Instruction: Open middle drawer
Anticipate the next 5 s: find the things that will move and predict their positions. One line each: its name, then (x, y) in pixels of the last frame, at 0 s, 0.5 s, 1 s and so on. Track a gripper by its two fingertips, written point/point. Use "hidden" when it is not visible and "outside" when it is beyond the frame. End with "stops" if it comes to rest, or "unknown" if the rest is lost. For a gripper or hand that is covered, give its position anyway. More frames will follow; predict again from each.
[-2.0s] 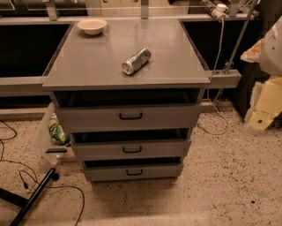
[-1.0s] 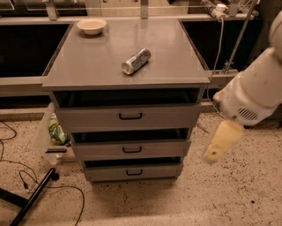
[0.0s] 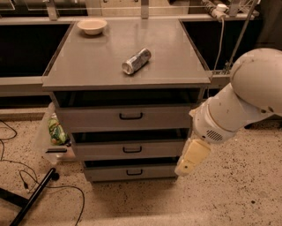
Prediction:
robot gripper with yellow fingers: (178, 173)/(189, 113) (165, 183)/(177, 126) (142, 196)/(157, 144) (134, 197)/(150, 146) (134, 194)/(150, 146) (132, 187)/(152, 144) (131, 174)/(156, 141) (128, 175)/(153, 141) (120, 172)/(146, 140) (114, 168)/(139, 137) (112, 164)/(135, 134)

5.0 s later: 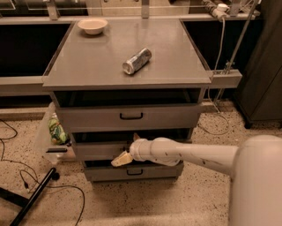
grey drawer with black handle: (131, 144) (131, 145) (131, 145) (131, 145) (131, 147) (131, 151) (131, 153) (131, 154) (132, 155) (132, 157) (132, 159)
robot gripper with yellow fingers: (112, 164)/(135, 134) (113, 164)/(135, 134) (114, 164)/(134, 133) (115, 165)/(134, 134) (116, 169)/(134, 137) (120, 176)/(137, 145) (120, 179)/(137, 148) (119, 181)/(136, 150) (119, 184)/(136, 153) (120, 188)/(137, 157) (121, 192)/(137, 160)

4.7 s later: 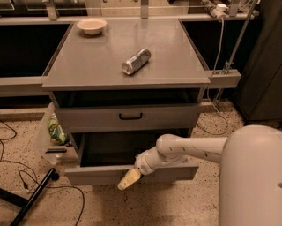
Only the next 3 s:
grey drawer with black handle: (132, 157) (132, 159) (132, 162) (132, 165) (133, 169) (133, 172) (133, 176)
robot gripper with yellow fingers: (120, 188)/(137, 157) (121, 193)/(137, 161) (122, 199)/(138, 166) (122, 205)/(139, 172) (123, 211)/(140, 178) (123, 218)/(140, 184) (123, 224)/(140, 189)

